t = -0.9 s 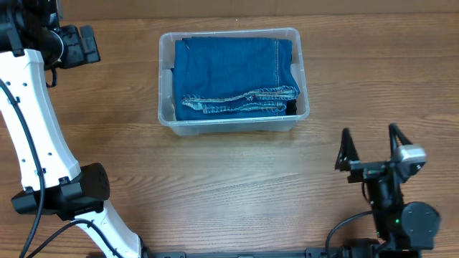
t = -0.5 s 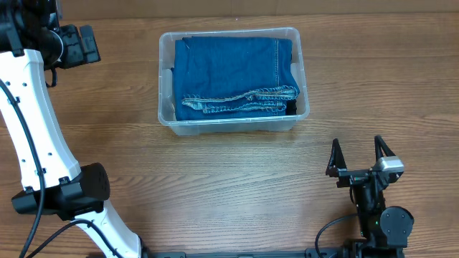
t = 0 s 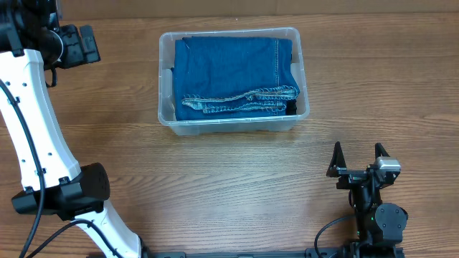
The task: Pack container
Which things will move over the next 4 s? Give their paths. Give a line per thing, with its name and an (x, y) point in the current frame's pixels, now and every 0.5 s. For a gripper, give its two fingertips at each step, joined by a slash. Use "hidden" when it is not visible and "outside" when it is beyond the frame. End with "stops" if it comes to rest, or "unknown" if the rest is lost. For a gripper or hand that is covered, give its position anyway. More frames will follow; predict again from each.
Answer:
left gripper: (26, 33)/(86, 27) (26, 33)/(86, 27) outside (107, 102)/(156, 105) (115, 124)/(160, 126) (125, 149)/(165, 150) stops

